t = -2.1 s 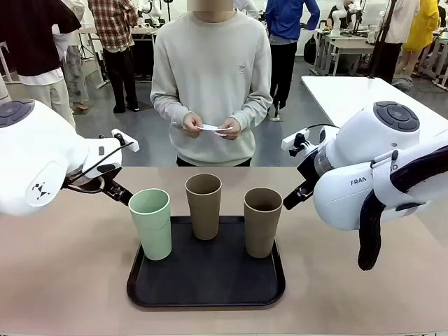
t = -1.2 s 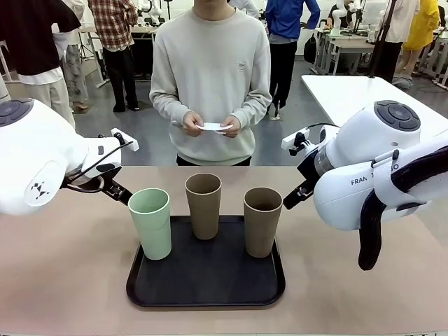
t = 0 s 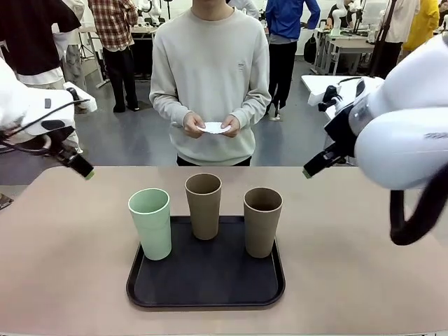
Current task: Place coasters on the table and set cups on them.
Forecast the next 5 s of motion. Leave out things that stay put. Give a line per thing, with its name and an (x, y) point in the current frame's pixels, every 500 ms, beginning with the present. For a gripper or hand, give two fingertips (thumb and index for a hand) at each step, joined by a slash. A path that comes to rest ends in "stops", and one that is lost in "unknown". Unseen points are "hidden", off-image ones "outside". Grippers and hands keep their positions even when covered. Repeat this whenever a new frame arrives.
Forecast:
white paper coaster: (213, 127) (213, 126) (213, 126) (214, 126) (214, 126) (213, 127) (214, 128) (213, 146) (208, 177) (208, 187) (209, 191)
stack of white paper coasters: (217, 129) (217, 128) (218, 128) (217, 128) (217, 128) (217, 128) (218, 129) (223, 130) (228, 129) (226, 128) (217, 132)
hand on the left: (204, 127)/(203, 132) (204, 126)/(203, 132) (204, 126)/(204, 132) (203, 126)/(204, 131) (203, 126)/(204, 131) (203, 127)/(203, 132) (203, 127)/(205, 133) (202, 145)/(203, 151) (199, 173)/(194, 178) (198, 174)/(190, 180) (200, 144)/(199, 151)
hand on the right: (223, 127)/(221, 133) (223, 126)/(222, 133) (223, 126)/(222, 132) (222, 126)/(221, 132) (222, 126)/(221, 132) (222, 127)/(221, 133) (223, 128)/(222, 133) (230, 127)/(228, 133) (235, 126)/(233, 132) (233, 126)/(231, 132) (221, 129)/(221, 136)
robot's left gripper: (89, 175)/(63, 157) (29, 197)/outside (34, 192)/(10, 180) outside outside outside stops
robot's right gripper: (333, 159)/(306, 174) (366, 166)/(336, 189) (366, 176)/(338, 185) (408, 207)/(404, 185) (446, 225)/(447, 196) outside stops

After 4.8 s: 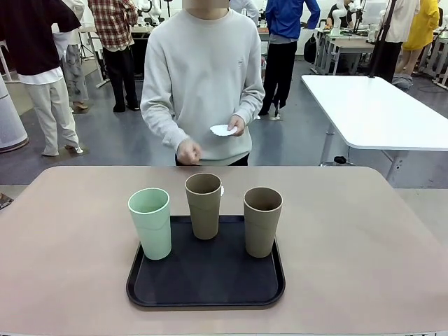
stack of white paper coasters: (223, 130) (206, 134) (202, 136) (205, 136) (214, 135) stops
hand on the left: (199, 154)/(196, 161) (202, 130)/(203, 136) (198, 133)/(198, 139) (201, 134)/(200, 139) (210, 133)/(209, 138) stops
hand on the right: (229, 128)/(230, 134) (209, 131)/(209, 137) (202, 134)/(203, 140) (205, 134)/(206, 140) (216, 132)/(216, 139) (220, 133)/(220, 140) stops
robot's left gripper: outside outside outside outside outside outside outside (51, 176)/(53, 155) (65, 198)/(67, 173) (62, 204)/(66, 178) (78, 196)/(87, 169)

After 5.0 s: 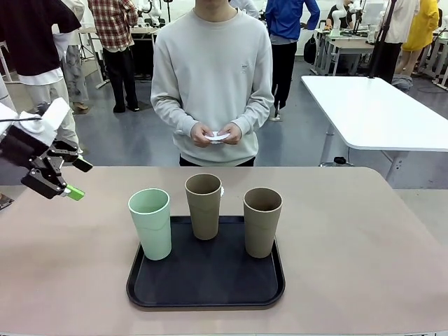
robot's left gripper: (78, 196)/(87, 169) (94, 206)/(105, 182) (98, 215)/(106, 194) (100, 217)/(108, 196) (105, 229)/(117, 200) (118, 241)/(128, 216) (126, 245)/(136, 221) (130, 242)/(140, 218) (137, 241)/(147, 218) stops

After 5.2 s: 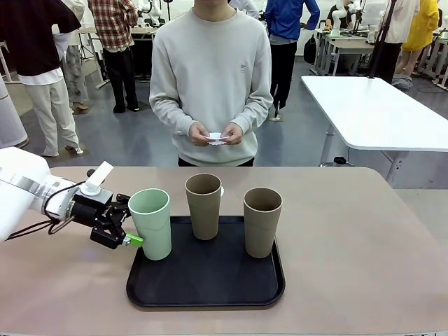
light green cup: (151, 223) (154, 225) (155, 223) (158, 223) (151, 203) (139, 168) (140, 162) (151, 140) (163, 119) (182, 113) (194, 119)
robot's left gripper: (141, 243)/(152, 218) (147, 244)/(160, 219) (152, 242)/(163, 219) (164, 235)/(168, 227) (152, 224)/(164, 200) (141, 186)/(153, 163) (141, 185)/(153, 162) (146, 144)/(156, 125) (166, 131)/(171, 117) (189, 126)/(191, 113) (200, 130)/(201, 118)

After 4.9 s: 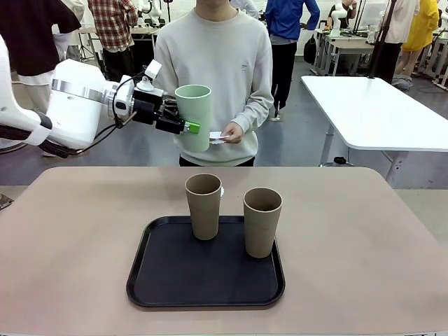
light green cup: (194, 117) (197, 126) (198, 130) (200, 136) (204, 142) (206, 146) (206, 146) (206, 147) (206, 150) (207, 156) (209, 159)
robot's left gripper: (198, 128)/(199, 116) (201, 136)/(202, 125) (201, 137)/(202, 126) (205, 147)/(206, 136) (210, 154)/(211, 143) (210, 155)/(211, 145) (210, 155)/(211, 144) (210, 155)/(211, 144) (210, 159)/(211, 148) (209, 166)/(212, 154) (212, 170)/(215, 157)

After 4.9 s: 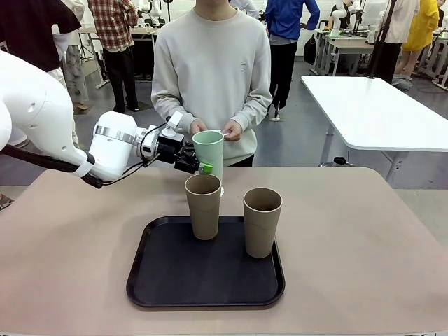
light green cup: (209, 159) (209, 162) (206, 164) (206, 166) (206, 168) (206, 170) (206, 170) (207, 169) stops
robot's left gripper: (211, 169)/(215, 157) (211, 172)/(215, 159) (209, 174)/(212, 162) (208, 179)/(212, 167) stops

